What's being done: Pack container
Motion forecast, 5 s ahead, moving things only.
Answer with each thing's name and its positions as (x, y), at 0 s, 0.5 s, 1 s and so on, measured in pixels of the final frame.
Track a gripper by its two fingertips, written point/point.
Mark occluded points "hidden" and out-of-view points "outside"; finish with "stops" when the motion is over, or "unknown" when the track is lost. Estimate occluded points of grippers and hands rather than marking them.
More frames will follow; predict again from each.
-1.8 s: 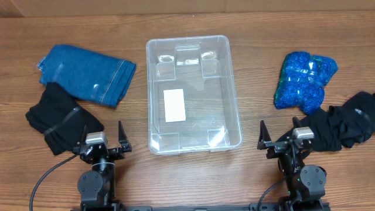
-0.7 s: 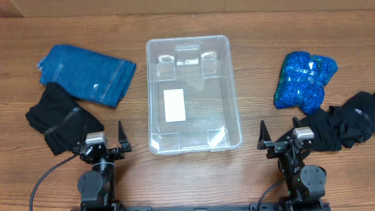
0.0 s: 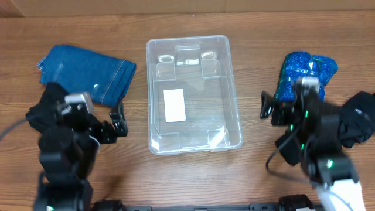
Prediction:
blue sequin garment: (304, 81) (304, 81) (304, 81) (266, 74) (228, 67) (204, 72) (189, 85) (183, 90) stops
narrow black garment bundle: (307, 135) (307, 135) (307, 135) (307, 135) (307, 135) (307, 135) (307, 135) (307, 135) (303, 126) (294, 103) (270, 82)
left gripper: (84, 103)/(121, 101) (81, 98)/(117, 96) (81, 98)/(117, 96) (79, 98)/(115, 95) (78, 98)/(112, 95) stops
right gripper: (264, 93)/(298, 89) (326, 68)/(332, 46) (315, 80)/(317, 69) (274, 71)/(276, 61) (234, 63)/(234, 54) (217, 59)/(218, 45) (216, 57)/(218, 37) (275, 93)/(275, 74) (328, 122)/(327, 109) (314, 103)/(315, 95) (281, 86)/(281, 77)

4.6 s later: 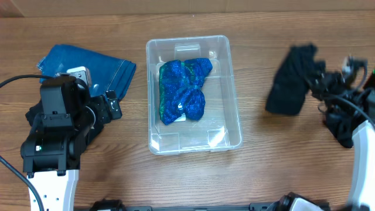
narrow black garment bundle: (294, 79) (264, 82) (235, 85) (211, 88) stops
rolled black garment: (353, 119) (353, 119) (353, 119) (353, 119) (353, 119) (353, 119) (347, 107) (289, 56) (216, 98) (195, 124) (193, 127)
left gripper: (77, 98)/(111, 94) (77, 99)/(111, 95) (77, 99)/(111, 95) (77, 100)/(111, 96) (77, 100)/(111, 96) (77, 100)/(111, 96) (77, 100)/(111, 96) (74, 100)/(108, 96) (73, 100)/(106, 96) (73, 100)/(106, 96) (57, 102)/(81, 110)
right gripper: (311, 84)/(312, 76) (274, 86)/(273, 77) (236, 88)/(235, 79) (209, 83)/(206, 71) (214, 66)/(210, 45) (363, 118)/(360, 105) (360, 108)/(359, 97) (300, 64)/(300, 54) (210, 96)/(206, 86) (195, 111)/(182, 87) (240, 93)/(232, 68)

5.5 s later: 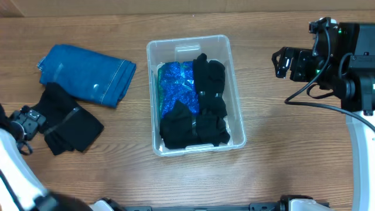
wide folded black garment: (63, 120) (66, 120) (86, 80) (166, 74) (201, 95) (198, 116) (195, 120) stops
left gripper: (32, 110)/(45, 123) (55, 113)/(60, 120) (73, 89)/(76, 97) (151, 78)/(149, 85) (199, 93)/(191, 100) (215, 100)/(199, 114) (220, 91)/(196, 112) (218, 100)/(199, 120) (124, 60)/(126, 79) (95, 62)/(100, 76) (88, 77)/(90, 85)

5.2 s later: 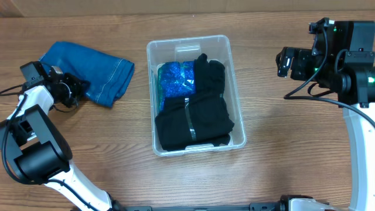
folded blue jeans: (88, 73) (116, 82) (184, 87) (199, 91) stops
left gripper: (86, 83)/(86, 88) (109, 85)/(109, 91) (178, 85)/(177, 91) (180, 56)/(181, 78) (173, 43)/(176, 68) (173, 40)/(175, 63) (134, 89)/(150, 99) (92, 141)/(124, 139) (89, 147)/(122, 144) stops
right gripper: (281, 76)/(278, 56) (282, 76)/(279, 56) (284, 77)/(284, 57) (285, 77)/(285, 57) (285, 69)/(286, 48) (285, 59)/(287, 36) (285, 99)/(287, 77) (284, 144)/(286, 121) (289, 140)/(320, 137) (273, 116)/(308, 114) (269, 116)/(301, 116)

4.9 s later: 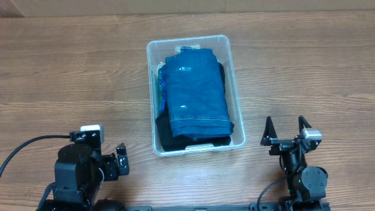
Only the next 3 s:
left gripper: (89, 147)/(122, 144) (89, 147)/(122, 144) (92, 134)/(126, 133) (96, 123)/(131, 123) stops

